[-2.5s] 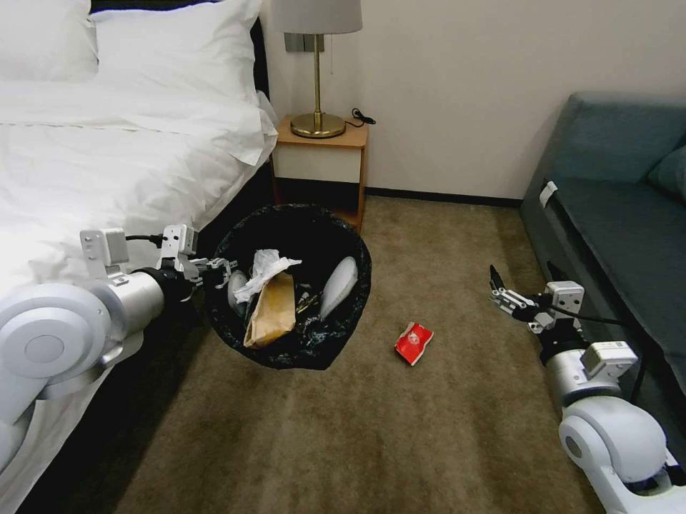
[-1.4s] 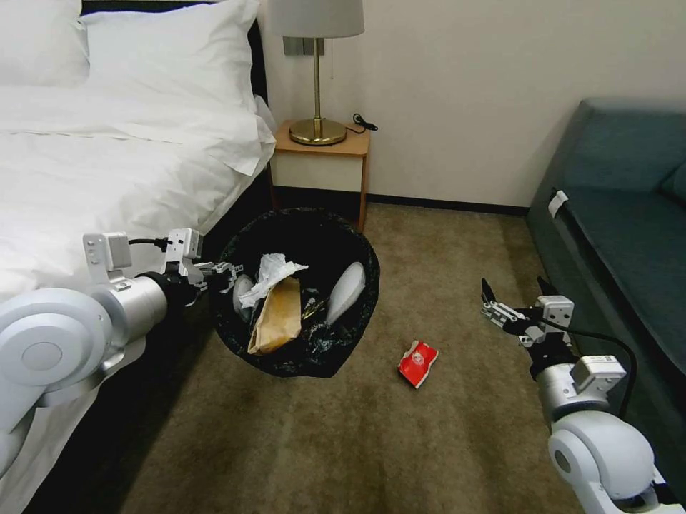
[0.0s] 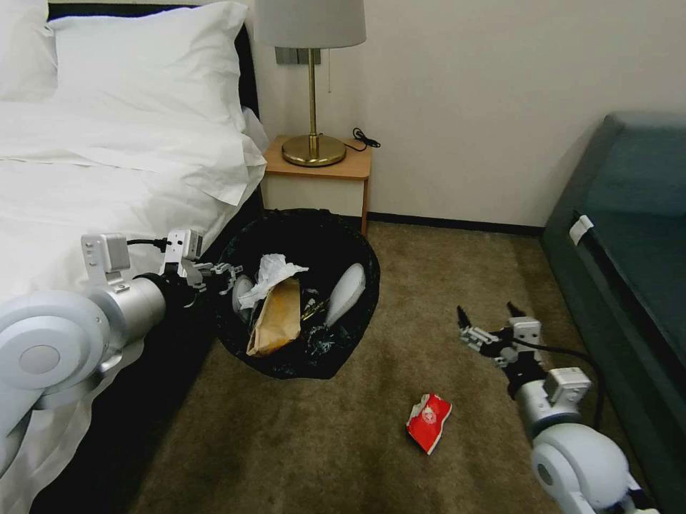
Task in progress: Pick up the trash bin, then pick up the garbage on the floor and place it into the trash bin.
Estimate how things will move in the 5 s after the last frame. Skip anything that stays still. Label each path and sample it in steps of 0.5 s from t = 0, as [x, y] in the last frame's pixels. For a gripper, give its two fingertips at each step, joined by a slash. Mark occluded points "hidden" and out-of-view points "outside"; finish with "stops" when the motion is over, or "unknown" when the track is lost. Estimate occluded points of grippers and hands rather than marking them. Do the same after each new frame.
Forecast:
black-lined trash bin: [297, 293] [294, 284] [292, 276] [291, 273] [292, 274] [291, 275] [289, 276] [288, 277] [288, 275] [289, 288] [297, 296]
red and white paper wrapper: [429, 422] [429, 422] [429, 422] [429, 422] [429, 422] [428, 421] [423, 419] [422, 419] [431, 396] [466, 236] [415, 167]
robot's left gripper: [246, 264]/[246, 264] [238, 251]/[239, 251] [239, 246]/[240, 246] [239, 246]/[240, 246] [241, 248]/[242, 248] [240, 249]/[240, 249] [239, 250]/[240, 250] [240, 253]/[240, 253] [238, 250]/[239, 250] [240, 261]/[241, 261] [244, 265]/[245, 265]
robot's right gripper: [505, 311]/[456, 313] [463, 359]/[422, 357] [440, 372]/[404, 366] [436, 387]/[401, 379] [452, 404]/[416, 393] [445, 411]/[410, 399] [433, 413]/[412, 407] [421, 411]/[419, 411] [432, 376]/[432, 376] [470, 213]/[470, 213] [441, 160]/[441, 160]

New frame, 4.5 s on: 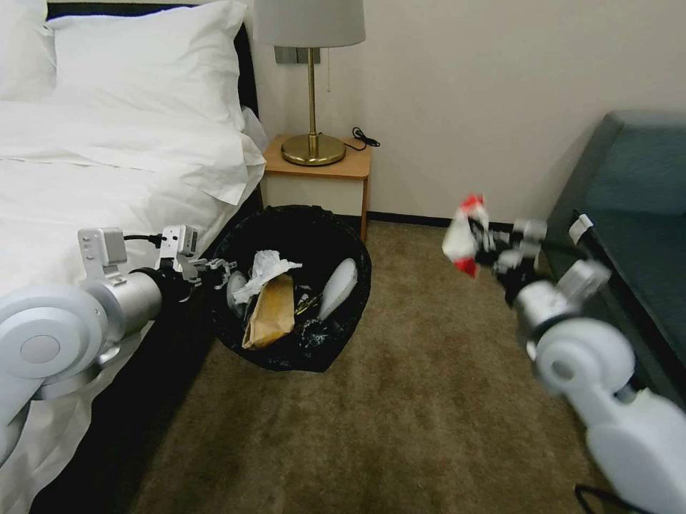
black-lined trash bin: [289, 288] [297, 296] [298, 293] [298, 290] [298, 288] [297, 292] [296, 296] [294, 303] [288, 315] [295, 342] [303, 379]
red and white paper wrapper: [466, 236] [415, 167] [336, 216] [278, 270] [287, 287] [287, 292] [286, 297] [284, 305] [280, 317] [289, 343] [298, 378]
robot's left gripper: [240, 261]/[241, 261] [244, 265]/[245, 265] [251, 267]/[251, 267] [249, 263]/[250, 263] [250, 260]/[251, 260] [252, 262]/[253, 262] [247, 268]/[248, 268] [245, 276]/[245, 276] [238, 282]/[238, 282] [236, 295]/[237, 295] [262, 334]/[263, 334]
robot's right gripper: [470, 213]/[470, 213] [441, 160]/[441, 160] [330, 160]/[330, 160] [268, 256]/[268, 256] [277, 271]/[267, 275] [300, 252]/[264, 267] [341, 185]/[293, 200] [457, 149]/[405, 156] [522, 205]/[465, 212] [574, 268]/[503, 281] [586, 287]/[512, 293]

